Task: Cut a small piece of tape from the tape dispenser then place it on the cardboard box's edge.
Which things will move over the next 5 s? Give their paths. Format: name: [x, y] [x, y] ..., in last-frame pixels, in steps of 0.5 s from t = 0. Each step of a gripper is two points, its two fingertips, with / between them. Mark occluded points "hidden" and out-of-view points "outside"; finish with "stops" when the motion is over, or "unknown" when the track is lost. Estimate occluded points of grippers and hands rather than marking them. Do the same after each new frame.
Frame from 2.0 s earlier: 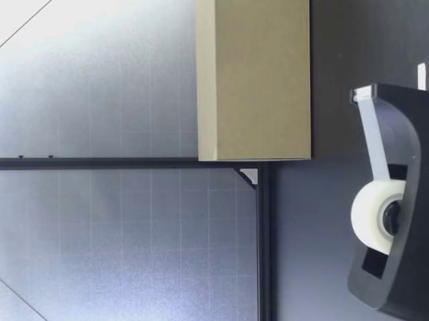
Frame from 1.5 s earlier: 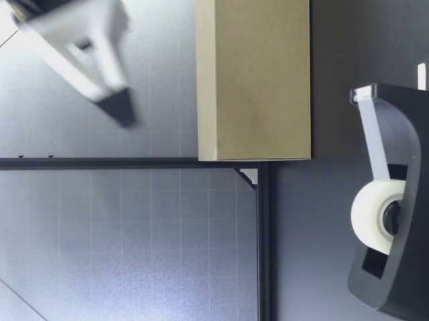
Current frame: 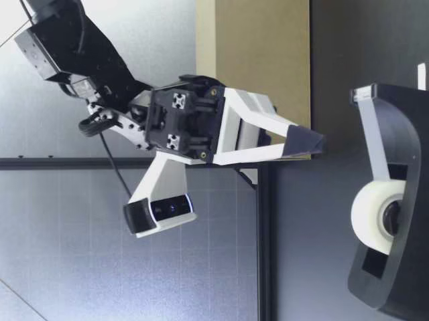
small piece of translucent tape: [369, 123] [369, 123] [369, 123] [368, 123] [360, 125] [352, 117] [351, 84] [354, 58] [368, 55] [348, 52] [248, 84]
robot's right gripper: [290, 149]/[297, 148] [311, 142]/[330, 140] [325, 140]/[346, 138] [329, 135]/[349, 135] [334, 142]/[336, 141] [315, 134]/[317, 134] [313, 97]/[315, 97] [321, 77]/[323, 77] [339, 73]/[341, 73] [339, 65]/[340, 65] [200, 95]/[201, 95]

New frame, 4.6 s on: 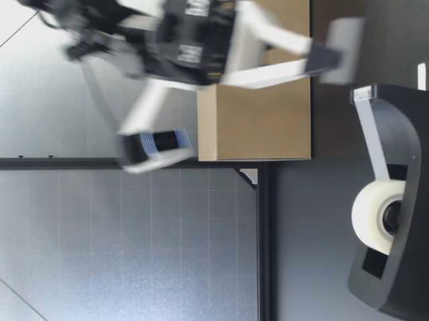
small piece of translucent tape: [343, 51] [224, 92] [162, 134] [150, 160] [151, 168] [153, 177] [154, 182] [150, 175] [159, 164] [192, 162] [209, 160]
robot's left gripper: outside [133, 318]/outside [127, 255]/[117, 263] [136, 217]/[128, 218] [137, 215]/[132, 216] [138, 215]/[138, 215] [139, 215]/[139, 215] [125, 199]/[125, 199] [169, 187]/[168, 187] [189, 181]/[189, 181] [205, 181]/[204, 181]
robot's right gripper: [304, 72]/[305, 72] [188, 100]/[188, 101] [132, 137]/[132, 138] [129, 173]/[129, 173] [127, 184]/[128, 184] [127, 184]/[128, 184] [127, 183]/[135, 183] [111, 145]/[118, 141] [83, 99]/[84, 93] [131, 121]/[131, 121] [175, 143]/[175, 142]

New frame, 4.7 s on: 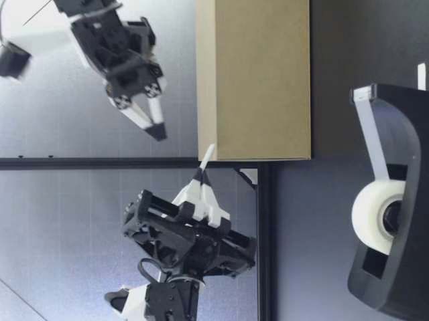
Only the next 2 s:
small piece of translucent tape: [205, 160] [212, 160] [216, 159] stops
robot's left gripper: [197, 182]/[196, 181] [209, 181]/[208, 181] [210, 182]/[210, 181] [220, 186]/[203, 176] [233, 199]/[209, 183]
robot's right gripper: [150, 133]/[150, 132] [187, 145]/[187, 145] [201, 153]/[201, 152] [202, 156]/[201, 155] [180, 155]/[180, 155]

